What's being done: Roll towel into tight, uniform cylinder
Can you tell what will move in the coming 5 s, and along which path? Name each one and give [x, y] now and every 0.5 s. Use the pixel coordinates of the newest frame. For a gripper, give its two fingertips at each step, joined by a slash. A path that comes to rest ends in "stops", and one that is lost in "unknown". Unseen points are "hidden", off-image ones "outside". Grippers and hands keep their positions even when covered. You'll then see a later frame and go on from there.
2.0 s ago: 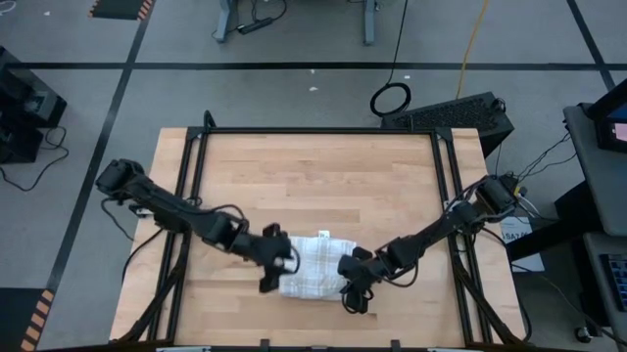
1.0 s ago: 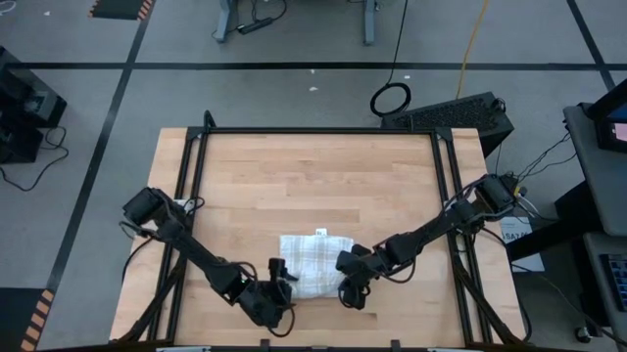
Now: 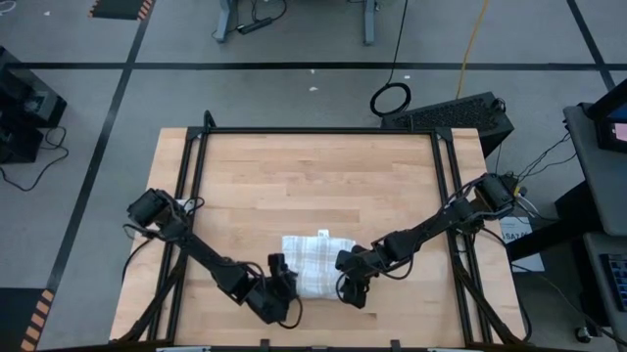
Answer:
robot's left gripper: [297, 274]/[298, 294] [294, 295]/[294, 298] [301, 294]/[301, 297] [302, 289]/[303, 292] [300, 287]/[300, 290] [300, 287]/[300, 290] [300, 286]/[301, 289] [301, 285]/[302, 290] [288, 272]/[291, 285] [292, 263]/[293, 279] [289, 272]/[289, 288]
robot's right gripper: [341, 289]/[342, 284] [344, 298]/[345, 294] [349, 301]/[349, 290] [356, 309]/[352, 284] [350, 305]/[349, 277] [347, 308]/[344, 281] [348, 304]/[347, 279] [343, 297]/[344, 276] [339, 292]/[339, 280] stops

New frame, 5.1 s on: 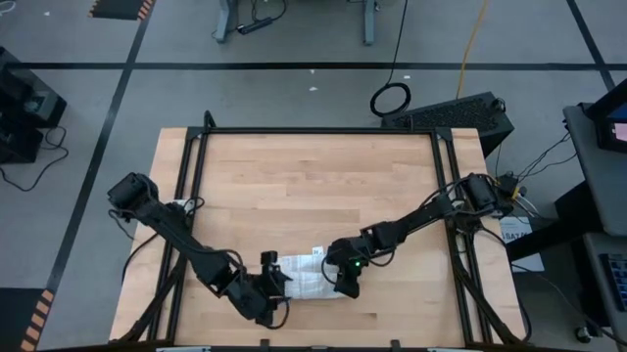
robot's left gripper: [292, 278]/[291, 295] [303, 285]/[302, 302] [302, 287]/[302, 303] [301, 280]/[300, 307] [299, 274]/[298, 298] [294, 275]/[294, 291] [296, 279]/[296, 282] stops
robot's right gripper: [337, 288]/[338, 283] [337, 287]/[337, 282] [338, 288]/[338, 283] [338, 288]/[339, 283] [338, 289]/[339, 284] [338, 287]/[339, 283] [340, 288]/[342, 275] [356, 292]/[353, 267] [350, 294]/[346, 269] [347, 289]/[343, 265] [342, 284]/[339, 262]

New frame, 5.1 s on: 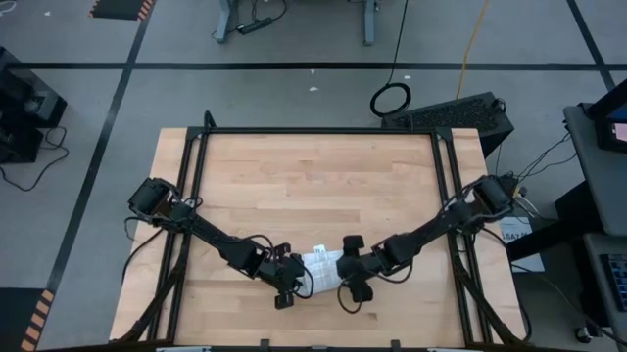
white plaid towel: [317, 271] [317, 270] [317, 267] [318, 264] [320, 265] [322, 262] [325, 258] [323, 259] stops
robot's left gripper: [298, 277]/[298, 281] [293, 263]/[295, 273] [296, 258]/[298, 275] [308, 260]/[309, 284] [311, 260]/[310, 283] [307, 255]/[309, 274] [310, 255]/[312, 269] [309, 256]/[311, 268] [310, 253]/[311, 266] [305, 245]/[307, 258] [313, 242]/[314, 255]
robot's right gripper: [342, 283]/[339, 262] [340, 278]/[339, 267] [339, 275]/[338, 270] [338, 266]/[338, 263] [341, 270]/[341, 267] [340, 269]/[341, 265] [357, 259]/[356, 240] [351, 273]/[347, 249] [337, 269]/[338, 256] [335, 266]/[335, 260] [334, 267]/[335, 261]

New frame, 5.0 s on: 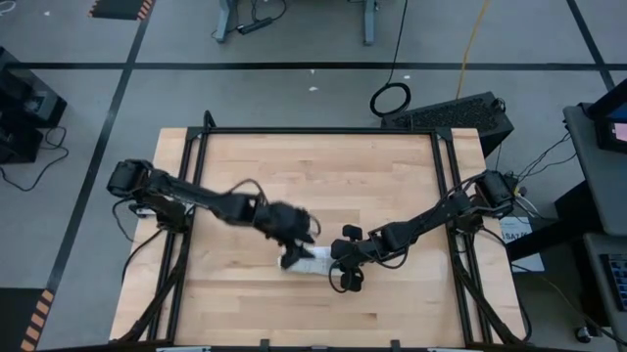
robot's left gripper: [313, 242]/[314, 255] [313, 252]/[316, 266] [306, 258]/[307, 258] [304, 260]/[304, 261] [305, 261]/[305, 262] [303, 265]/[303, 265] [302, 261]/[302, 262] [295, 263]/[296, 264] [289, 260]/[289, 261] [289, 257]/[290, 258] [287, 248]/[287, 249]
robot's right gripper: [334, 267]/[335, 261] [334, 267]/[334, 261] [333, 266]/[333, 261] [334, 266]/[333, 260] [316, 259]/[316, 259] [314, 266]/[314, 266] [314, 266]/[314, 266] [314, 266]/[314, 266] [315, 270]/[315, 270] [314, 261]/[314, 261] [336, 220]/[336, 220]

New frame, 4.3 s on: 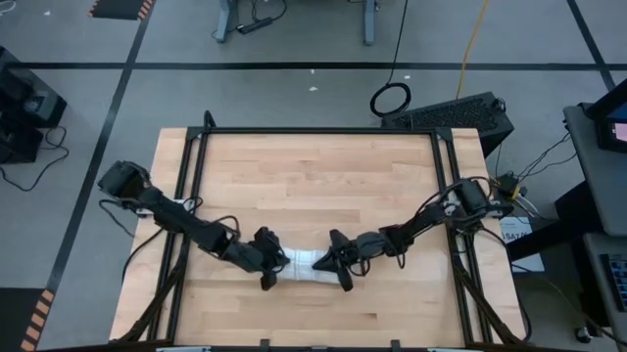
robot's left gripper: [289, 261]/[289, 262] [285, 248]/[285, 249] [286, 237]/[286, 237] [284, 231]/[284, 232] [286, 231]/[286, 232] [288, 226]/[288, 226] [290, 220]/[290, 220] [270, 214]/[270, 214] [267, 212]/[267, 212] [262, 208]/[262, 208] [256, 207]/[256, 207]
robot's right gripper: [313, 268]/[313, 268] [327, 236]/[327, 236] [343, 221]/[343, 221] [351, 222]/[351, 222] [357, 242]/[357, 242] [376, 237]/[376, 237] [382, 233]/[382, 233] [384, 227]/[384, 227] [390, 221]/[390, 221] [396, 216]/[396, 216] [396, 217]/[396, 217]

